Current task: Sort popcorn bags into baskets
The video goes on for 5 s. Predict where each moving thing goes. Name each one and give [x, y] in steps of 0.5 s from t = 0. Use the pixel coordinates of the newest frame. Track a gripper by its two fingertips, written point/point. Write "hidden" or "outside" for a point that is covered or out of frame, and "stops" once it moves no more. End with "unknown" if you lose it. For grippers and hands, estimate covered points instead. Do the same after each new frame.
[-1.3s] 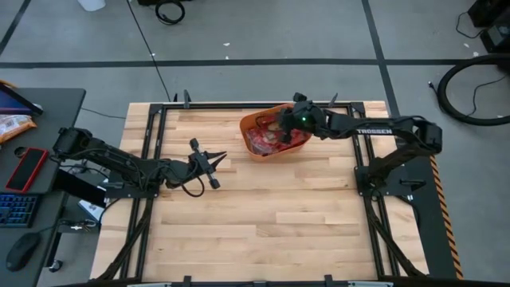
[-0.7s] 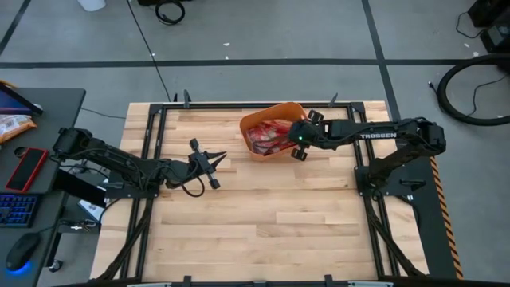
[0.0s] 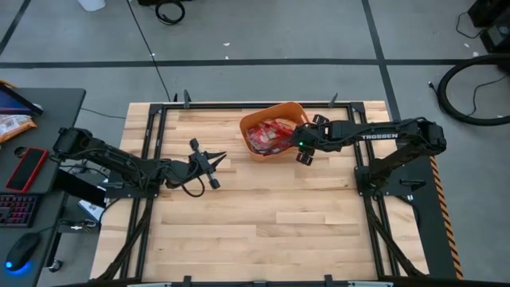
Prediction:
robot's left gripper: [226, 152]/[227, 154] [229, 157]/[229, 158] [221, 154]/[222, 155] [202, 154]/[202, 154] [194, 161]/[194, 162] [192, 156]/[192, 157] stops
robot's right gripper: [301, 144]/[306, 135] [310, 156]/[316, 147] [308, 168]/[312, 159] [314, 160]/[317, 152] [315, 160]/[318, 152] [316, 159]/[318, 153] [316, 166]/[316, 158] stops

